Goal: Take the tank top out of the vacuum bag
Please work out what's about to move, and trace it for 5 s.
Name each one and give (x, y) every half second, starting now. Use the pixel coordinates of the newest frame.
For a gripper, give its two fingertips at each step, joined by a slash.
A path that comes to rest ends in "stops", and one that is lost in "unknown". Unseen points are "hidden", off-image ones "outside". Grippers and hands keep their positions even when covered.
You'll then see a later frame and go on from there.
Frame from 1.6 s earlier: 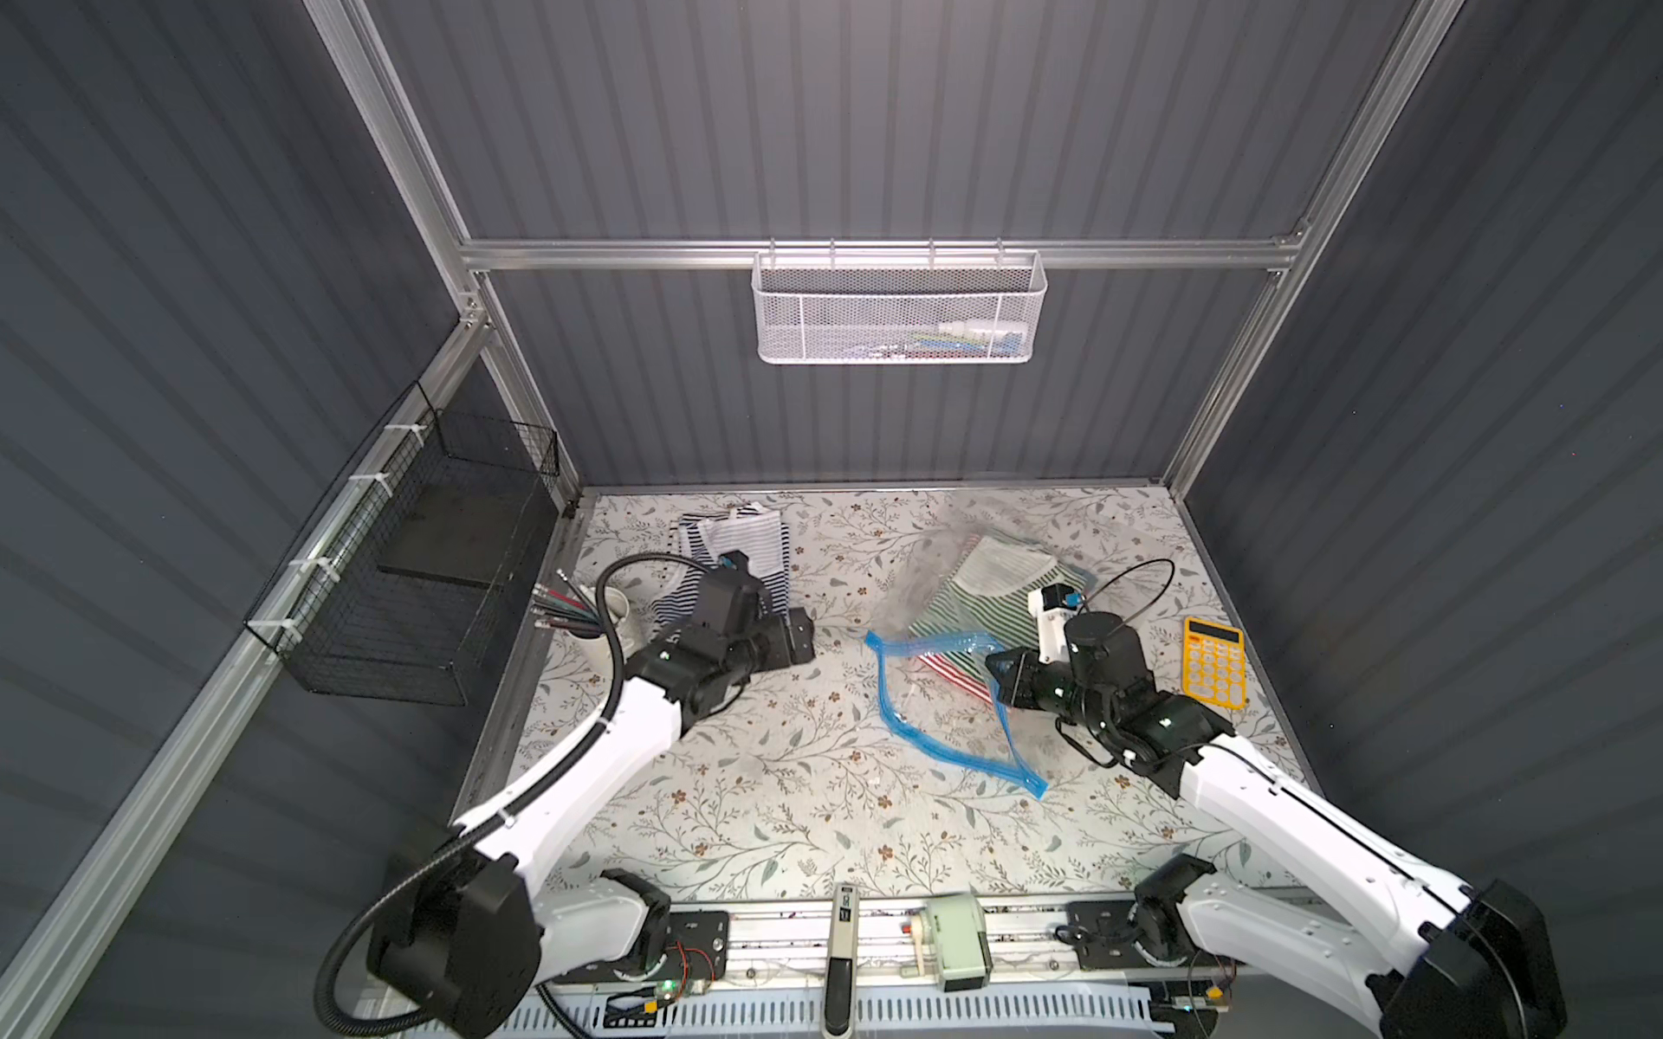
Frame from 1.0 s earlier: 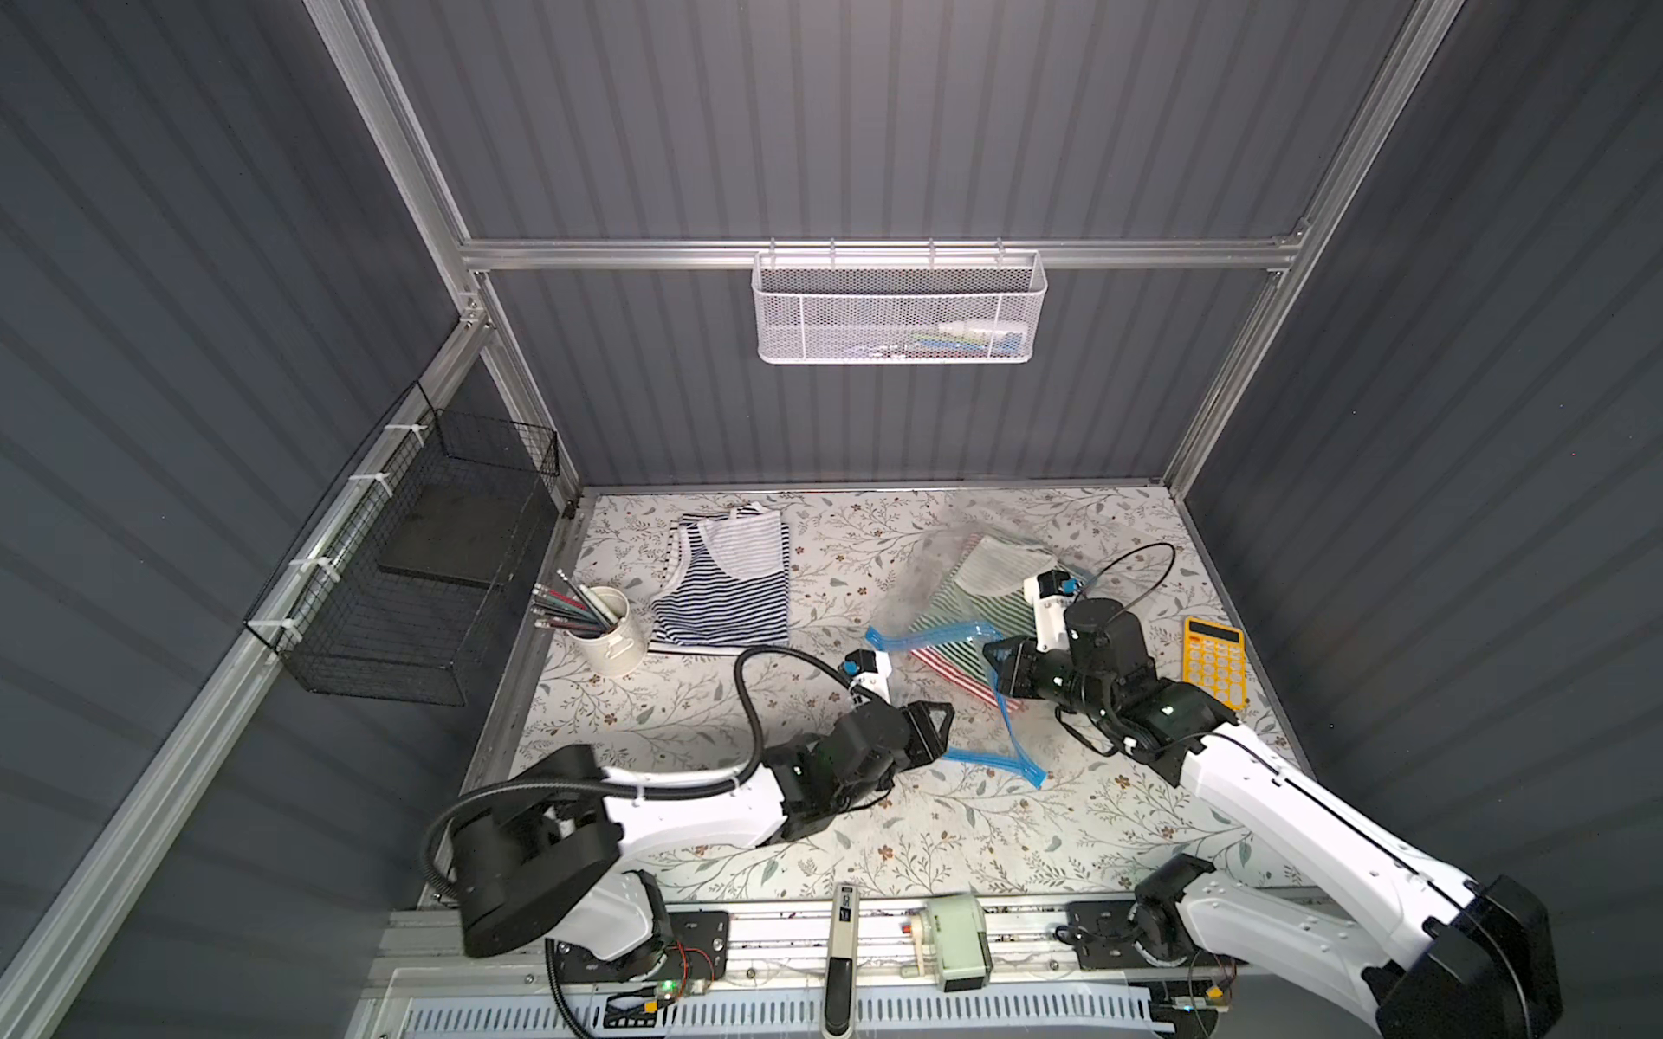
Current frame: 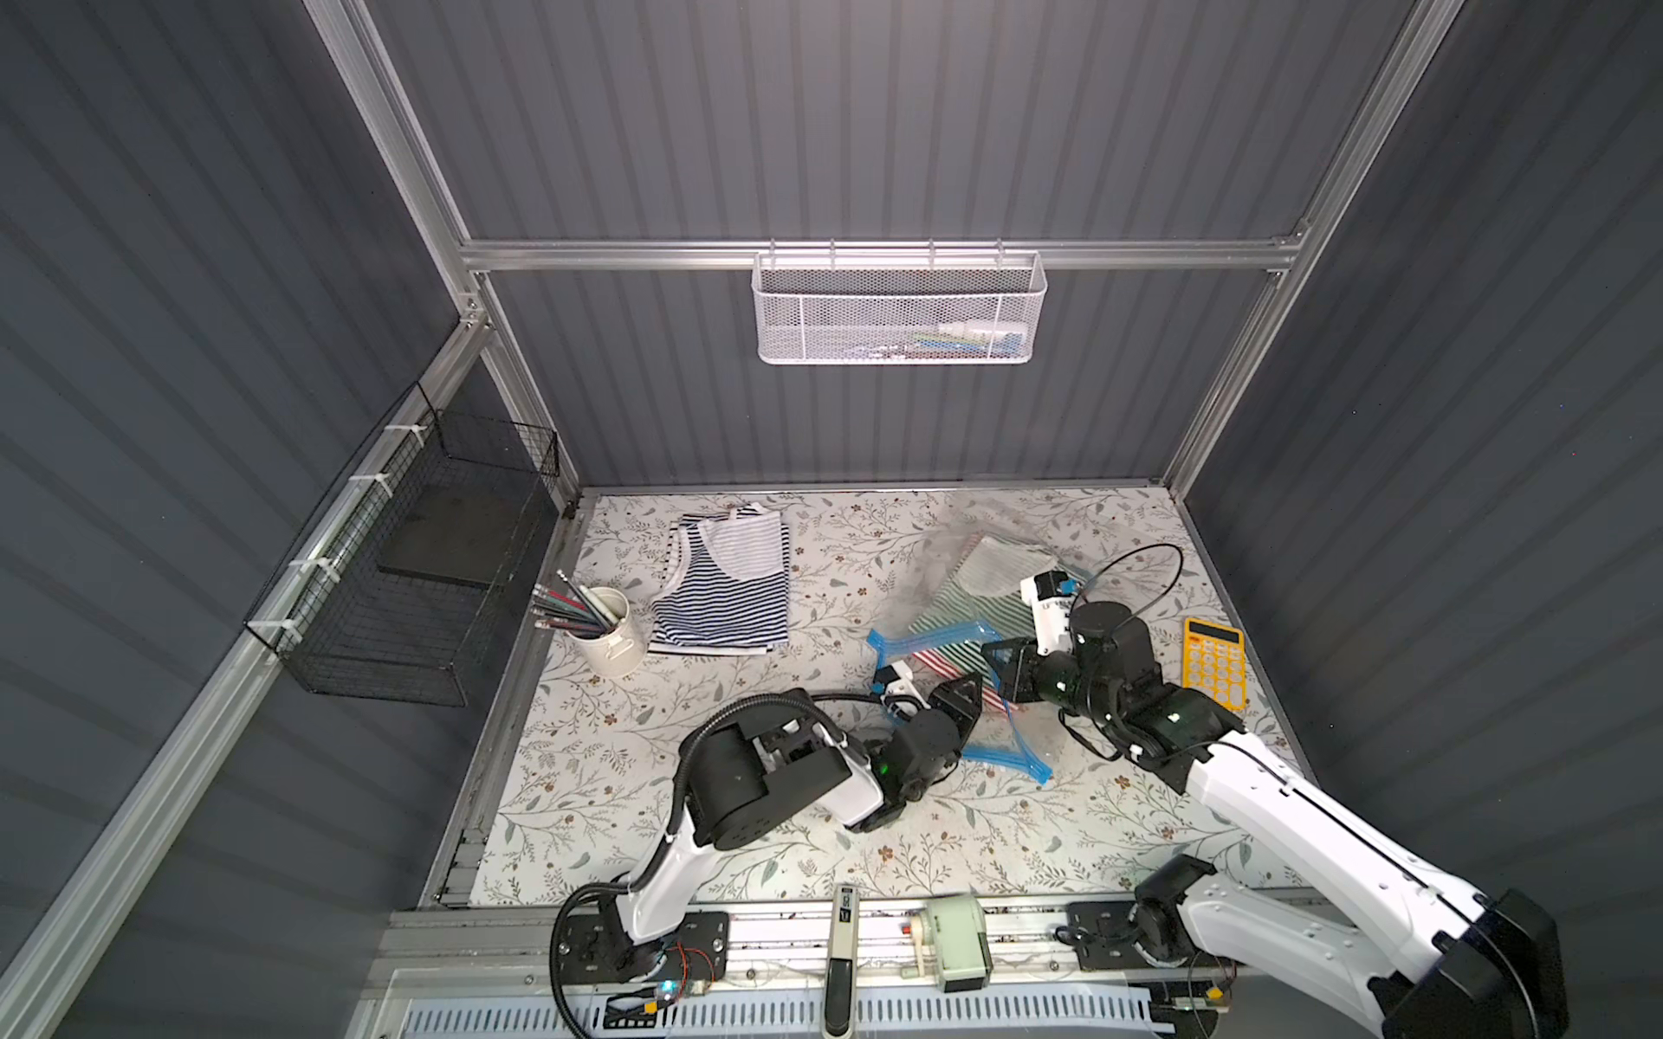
robot's left gripper: (972, 687)/(977, 675) (958, 683)/(963, 670) (961, 675)/(967, 661) (959, 674)/(965, 658) (962, 669)/(970, 654) (964, 662)/(972, 646) (966, 655)/(976, 641) (967, 655)/(977, 637) (975, 637)/(976, 636) (981, 620)/(982, 619) (993, 643)/(994, 642)

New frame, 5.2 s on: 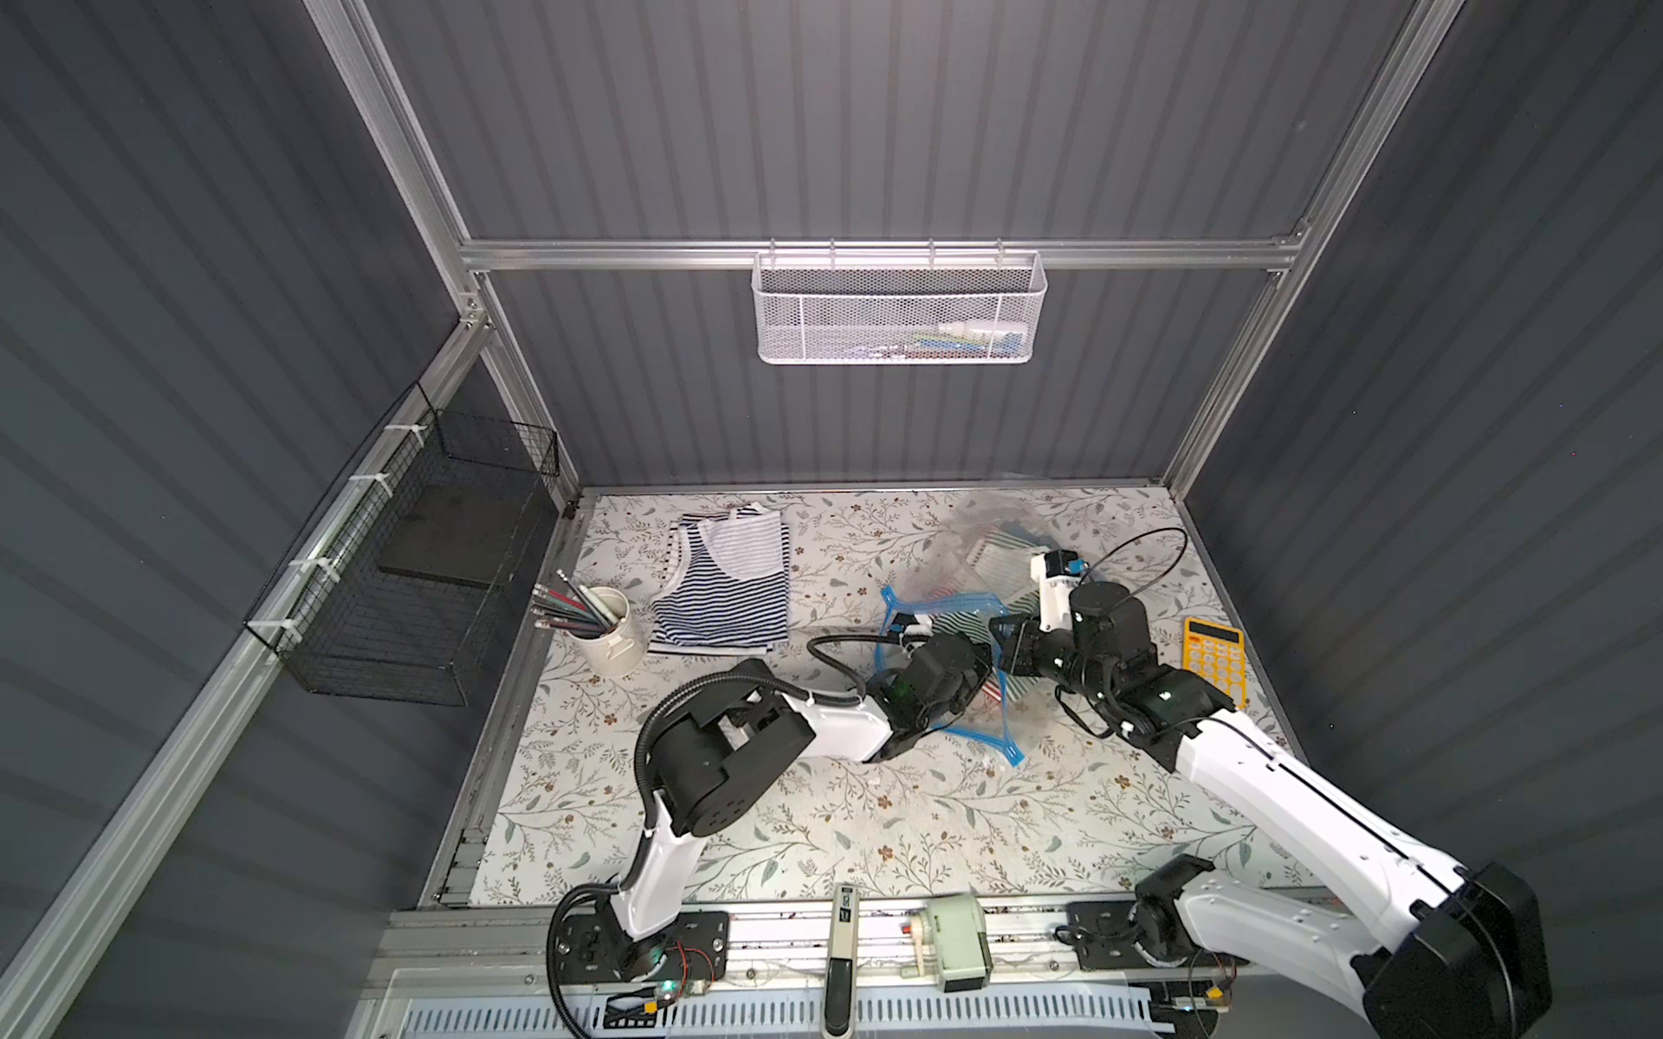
green striped tank top: (974, 623) (964, 655) (967, 657) (969, 660) (972, 662) (956, 675) (956, 680) (967, 684) (972, 677) (949, 686) (924, 685)
robot's left gripper: (991, 651)/(992, 650) (969, 679)/(972, 674) (971, 686)/(983, 669) (982, 676)/(985, 672) (980, 675)/(981, 673) (942, 704)/(951, 691) (938, 718)/(951, 697) (964, 699)/(965, 699) (978, 656)/(979, 655) (942, 658)/(942, 656) (899, 648)/(899, 647)

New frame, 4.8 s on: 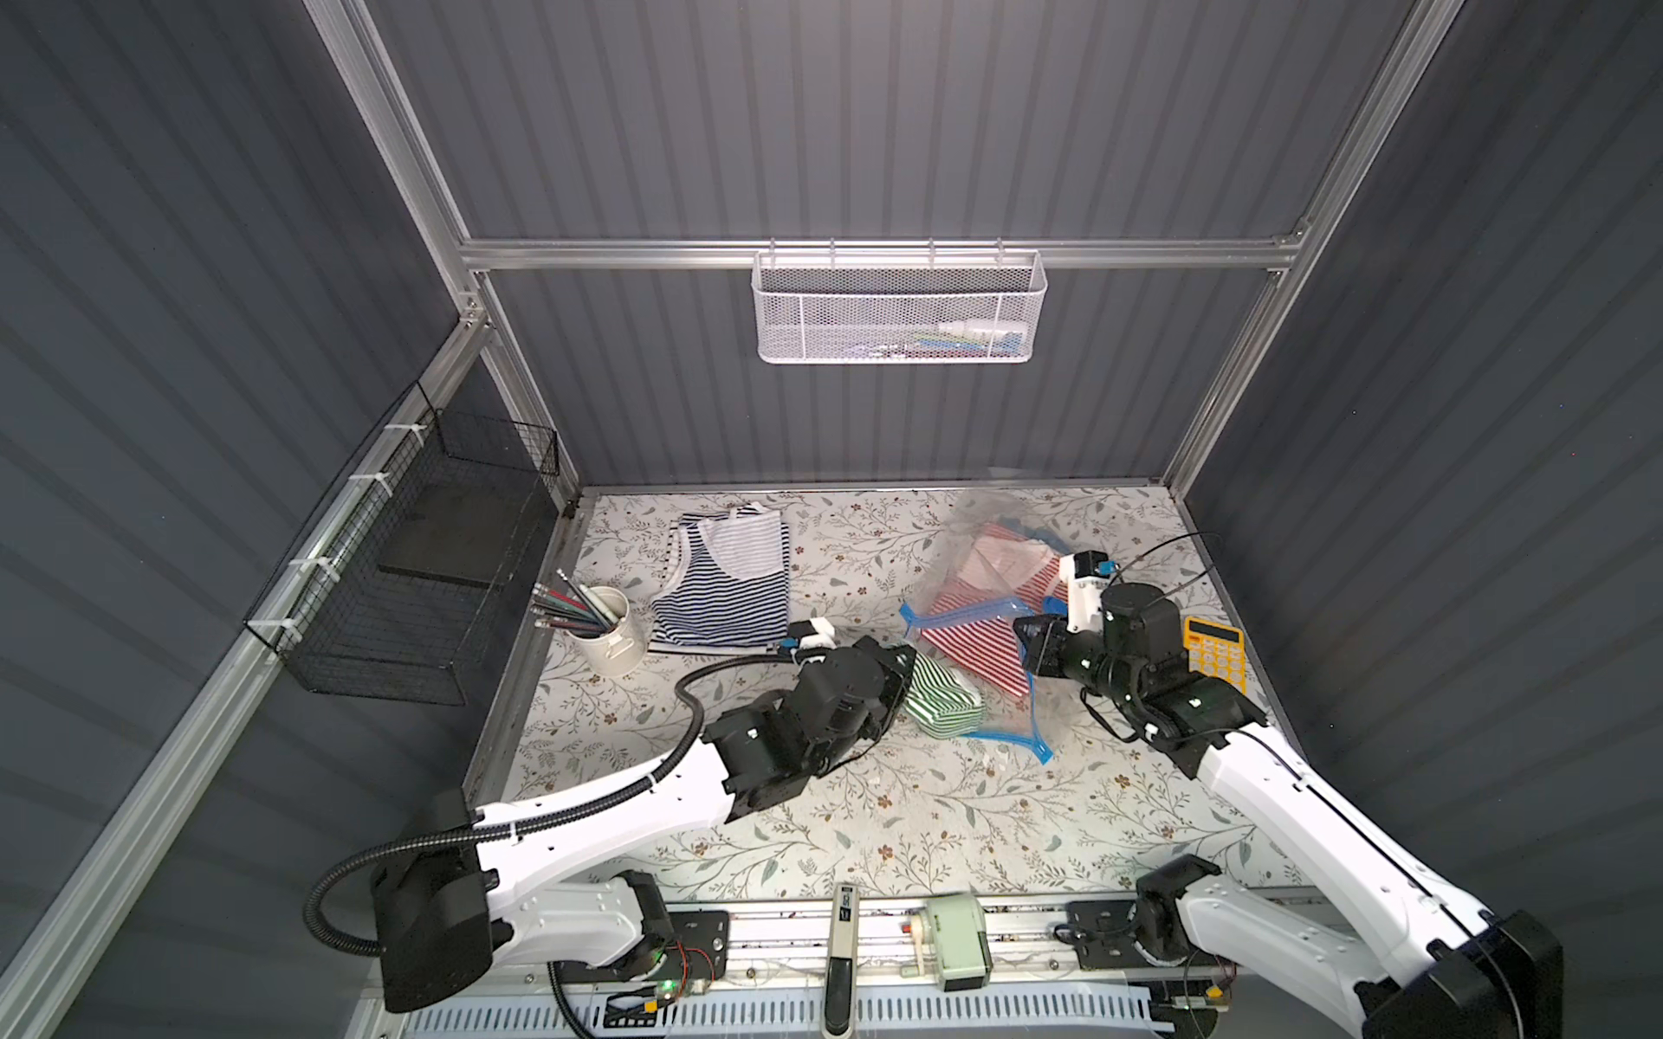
green striped tank top: (935, 691) (906, 677) (876, 663) (834, 629) (790, 592) (768, 536) (764, 496) (748, 482) (744, 481) (741, 504) (739, 527)
robot's left gripper: (912, 653)/(913, 651) (885, 634)/(886, 633) (858, 611)/(859, 609) (812, 572)/(813, 571) (779, 534)/(780, 532) (756, 476)/(757, 475) (750, 439)/(751, 438) (731, 433)/(732, 432) (728, 430)/(728, 429) (720, 466)/(721, 464) (719, 525)/(719, 524)

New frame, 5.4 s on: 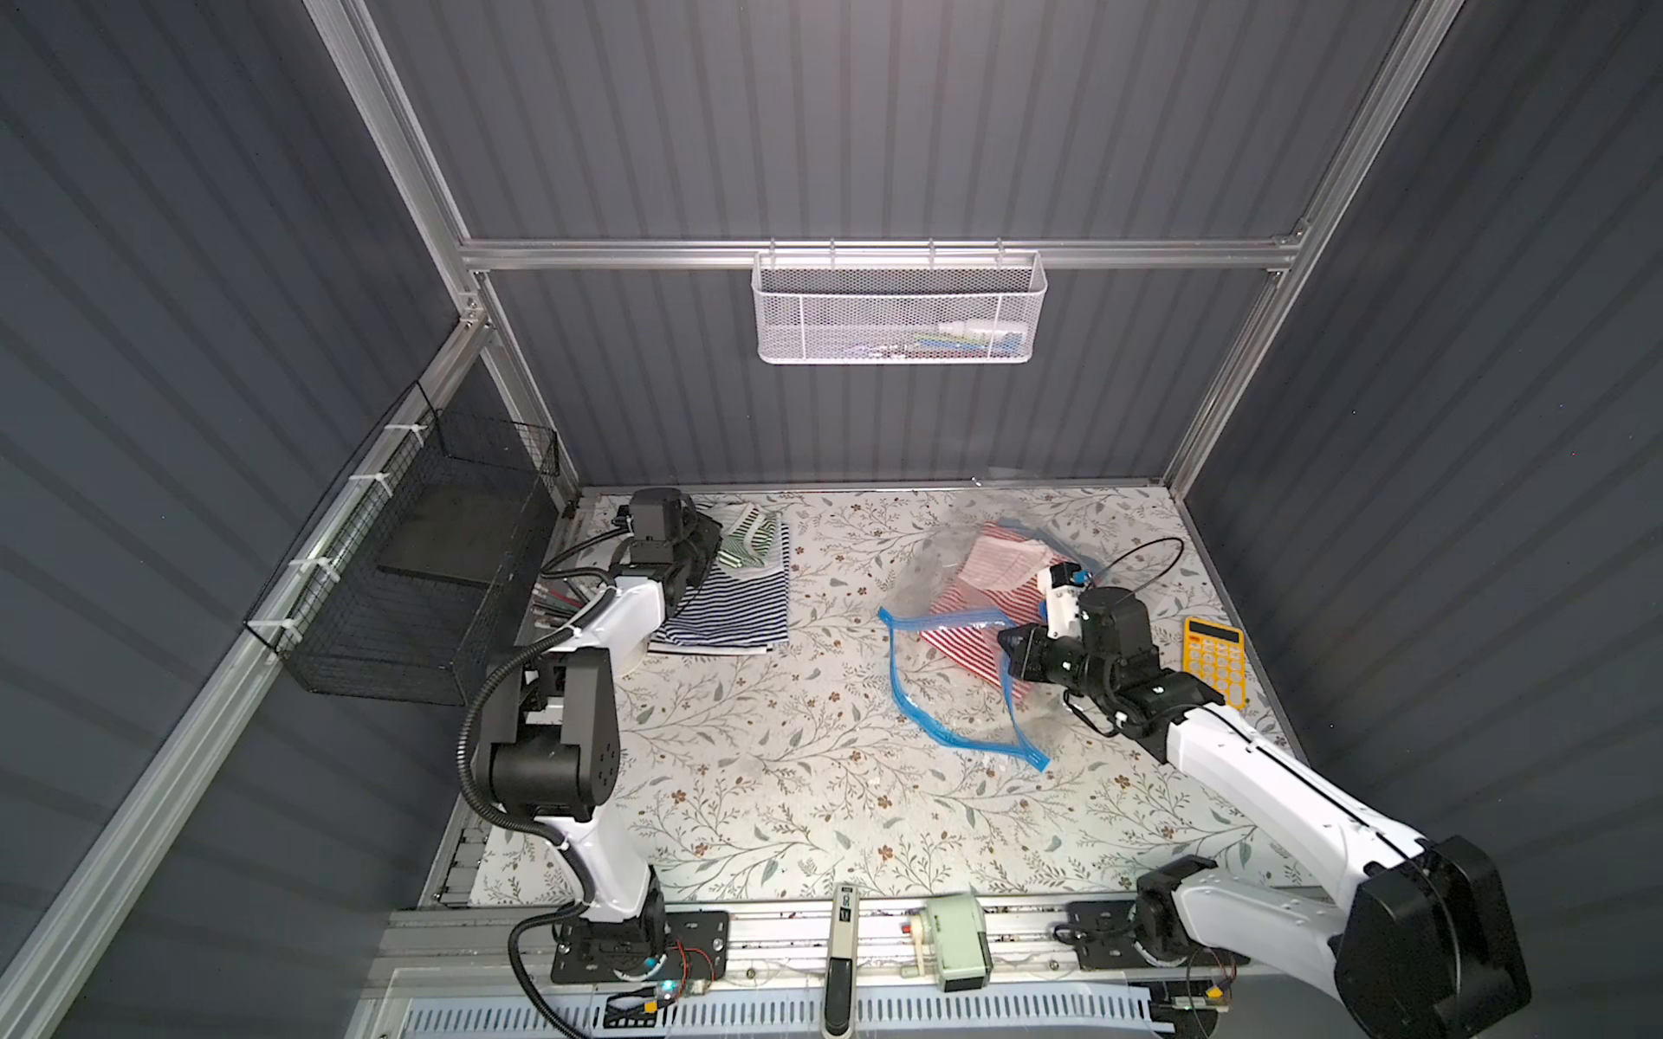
green striped tank top: (738, 540) (731, 563) (728, 573) stops
robot's left gripper: (714, 530)/(715, 529) (722, 579)/(724, 574) (721, 603)/(726, 591) (716, 633)/(732, 608) (716, 671)/(745, 650) (753, 562)/(781, 559) (747, 556)/(773, 558) (749, 558)/(775, 560) (752, 557)/(758, 557) (751, 544)/(752, 544) (774, 527)/(775, 527)

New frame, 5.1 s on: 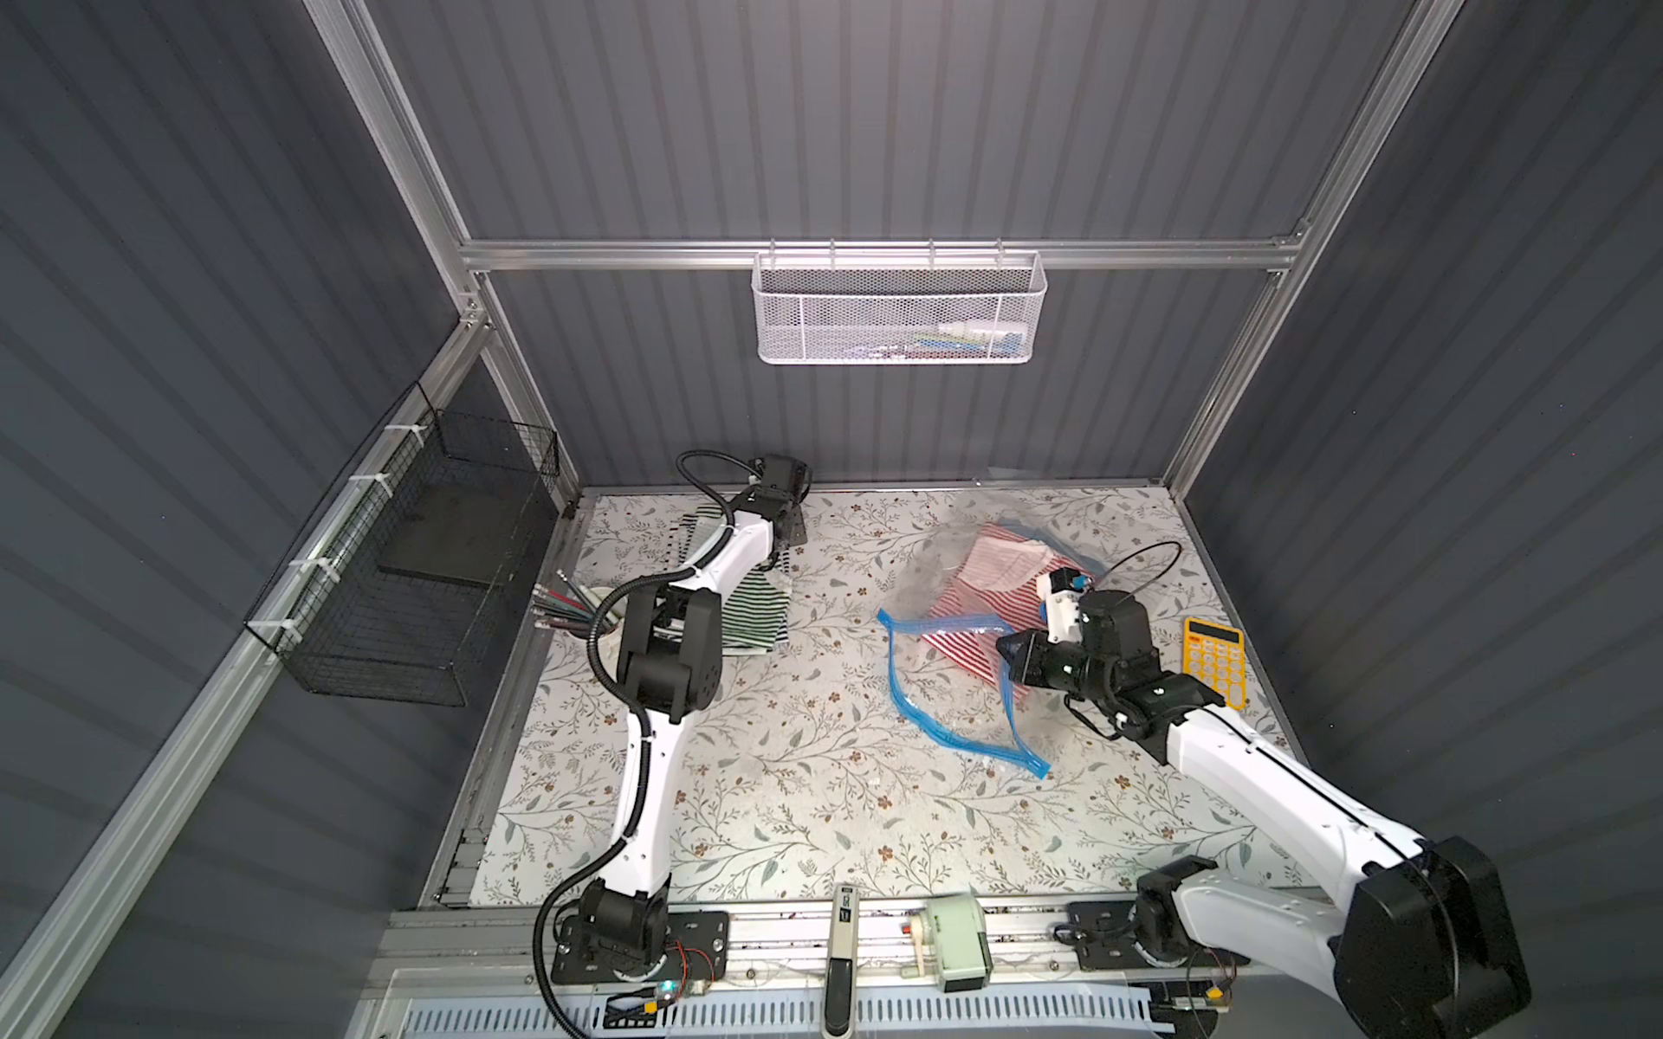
robot's left gripper: (773, 532)/(774, 531) (757, 530)/(787, 523) (776, 527)/(810, 521) (829, 670)/(879, 665) (919, 704)/(963, 696) (963, 702)/(990, 692) (962, 704)/(984, 684) (987, 696)/(1003, 673) (988, 693)/(1003, 670) (990, 674)/(1003, 654) (993, 667)/(1007, 649)

